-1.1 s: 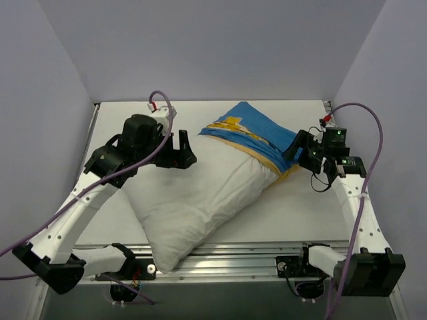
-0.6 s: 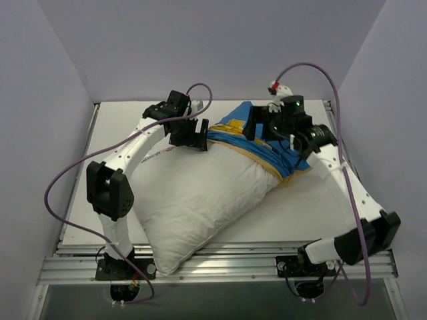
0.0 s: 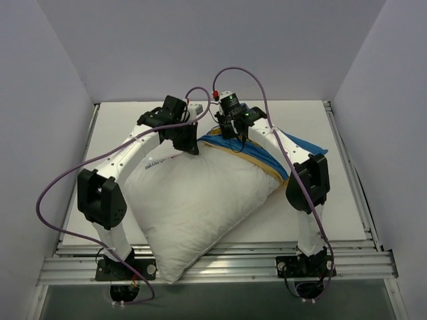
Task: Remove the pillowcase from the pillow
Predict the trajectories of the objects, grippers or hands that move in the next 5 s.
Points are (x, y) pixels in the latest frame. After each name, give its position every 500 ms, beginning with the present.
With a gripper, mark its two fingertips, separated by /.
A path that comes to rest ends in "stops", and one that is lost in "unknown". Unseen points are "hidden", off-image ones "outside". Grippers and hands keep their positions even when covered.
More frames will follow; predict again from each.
white pillow: (202, 195) (194, 181) (185, 173) (179, 168) (179, 164) (173, 162) (155, 150) (139, 147) (161, 137) (164, 155) (163, 159)
blue and yellow pillowcase: (262, 147) (274, 150) (267, 149) (259, 153) (258, 153) (256, 151) (268, 160) (298, 143) (283, 136) (280, 157) (280, 161)
robot's left gripper: (197, 153)/(197, 153) (192, 141)/(192, 141) (168, 138)/(176, 138) (209, 158)/(228, 176) (212, 183)/(223, 196) (215, 181)/(215, 181) (174, 141)/(174, 141) (132, 119)/(132, 119) (151, 101)/(151, 101) (179, 183)/(179, 183) (170, 150)/(195, 153)
robot's right gripper: (226, 135)/(228, 134) (276, 118)/(278, 119) (273, 118)/(286, 124) (275, 146)/(297, 154) (259, 173)/(279, 178) (257, 176)/(261, 176) (291, 151)/(293, 152) (310, 99)/(312, 100) (306, 89)/(308, 91) (289, 189)/(296, 195) (308, 146)/(333, 161)

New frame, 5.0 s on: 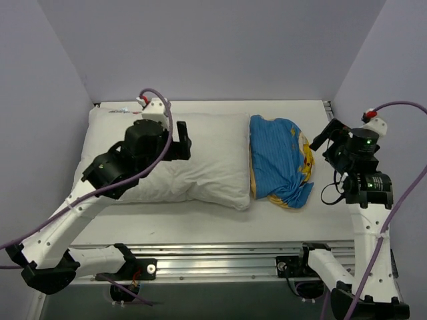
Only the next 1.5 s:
robot's left gripper: (164, 140)/(190, 142) (74, 113)/(110, 107) outside/(37, 117) outside/(42, 114)
robot's right gripper: (316, 139)/(342, 155) (366, 122)/(405, 141) (394, 128)/outside (394, 125)/outside

